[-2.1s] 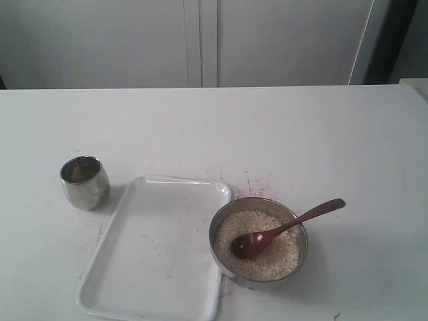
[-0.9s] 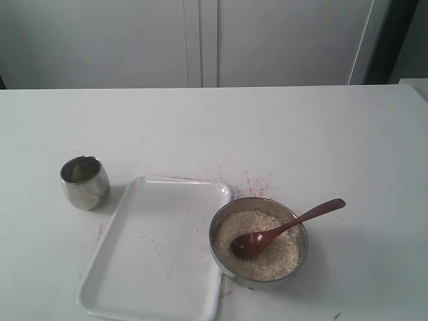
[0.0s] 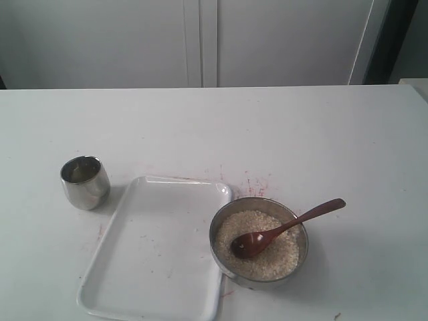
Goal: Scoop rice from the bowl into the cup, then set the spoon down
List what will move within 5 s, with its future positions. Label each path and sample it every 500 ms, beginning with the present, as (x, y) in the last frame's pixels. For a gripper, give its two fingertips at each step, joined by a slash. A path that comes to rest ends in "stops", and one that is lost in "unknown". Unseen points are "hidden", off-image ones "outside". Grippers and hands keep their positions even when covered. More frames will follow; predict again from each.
black robot gripper: outside outside outside outside outside outside (385, 130)/(415, 181) (328, 155)/(354, 197) (319, 167)/(344, 207) (312, 184)/(335, 220) (310, 191)/(334, 225)

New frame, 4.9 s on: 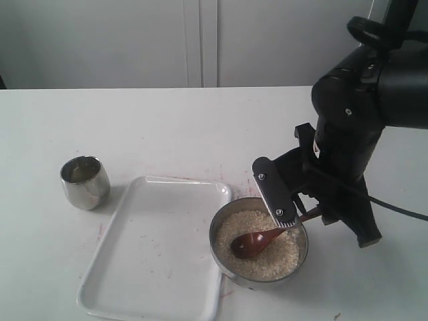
brown wooden spoon: (285, 228) (285, 228) (285, 228) (287, 225) (296, 210) (304, 198) (301, 198) (294, 209) (300, 221) (297, 226) (293, 230)
black robot gripper: (310, 190)/(334, 224) (310, 195)/(334, 226) (312, 200)/(329, 222) (320, 204)/(326, 212) (330, 188)/(336, 196) (341, 177)/(346, 184) (338, 183)/(342, 190) (326, 195)/(330, 202) (329, 206)/(334, 213) (326, 210)/(331, 217) (323, 214)/(328, 221)

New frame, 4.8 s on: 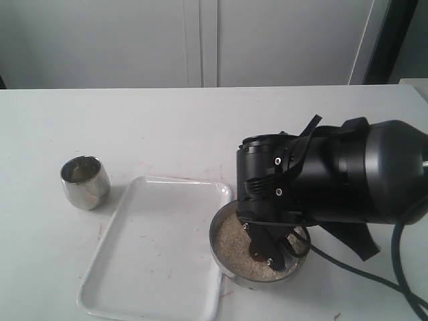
brown wooden spoon: (295, 230) (291, 230) (288, 230) (292, 224) (277, 210) (241, 188) (211, 171) (170, 153) (140, 152) (132, 152) (121, 150)
black robot gripper: (324, 213)/(329, 221) (321, 214)/(326, 221) (318, 215)/(323, 222) (324, 211)/(328, 219) (312, 197)/(316, 205) (279, 178)/(281, 186) (247, 165)/(247, 173) (202, 151)/(201, 159) (170, 152)/(168, 159) (161, 152)/(159, 159) (147, 150)/(145, 157)

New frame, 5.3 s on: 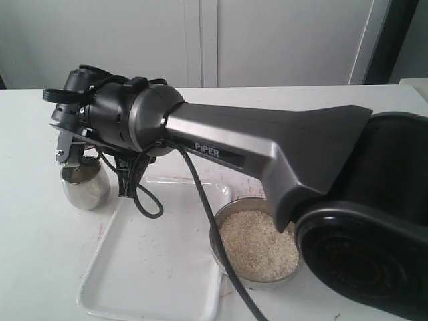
brown wooden spoon: (115, 150) hidden hidden (122, 141) (121, 144) (120, 147) (120, 148) (120, 148) (120, 148) (120, 146) (121, 142)
black robot gripper: (138, 148)/(136, 155) (132, 139)/(132, 146) (132, 136)/(135, 143) (136, 129)/(140, 136) (136, 132)/(139, 139) (135, 136)/(139, 142) (135, 138)/(138, 145) (135, 138)/(139, 144) (136, 137)/(139, 144) (135, 135)/(138, 141) (135, 129)/(139, 136)

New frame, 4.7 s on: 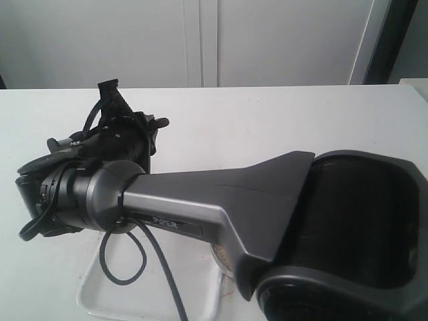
brown wooden spoon: (121, 146) (120, 138) (117, 121) (112, 104) (120, 67) (107, 64) (102, 86) (97, 108) (116, 157) (136, 206) (151, 240)
black robot gripper: (135, 134)/(139, 140) (135, 125)/(139, 132) (137, 117)/(137, 124) (139, 109)/(136, 116) (137, 88)/(129, 92) (119, 86)/(109, 88) (110, 108)/(100, 108) (100, 130)/(90, 129) (121, 179)/(112, 179) (142, 228)/(133, 228) (156, 262)/(148, 262)

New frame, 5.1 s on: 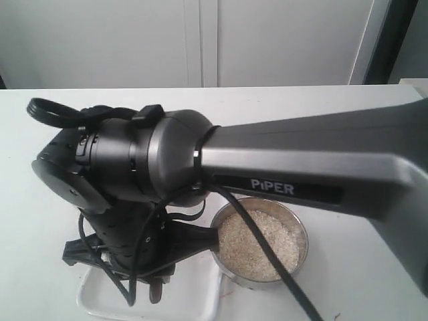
brown wooden spoon: (152, 246) (150, 254) (148, 253) (150, 254) stops
black robot gripper: (158, 268)/(150, 268) (155, 276)/(147, 276) (152, 275)/(145, 275) (156, 277)/(148, 277) (161, 278)/(147, 279) (168, 277)/(140, 279) (166, 257)/(131, 260) (158, 221)/(117, 225) (132, 136)/(80, 134) outside outside

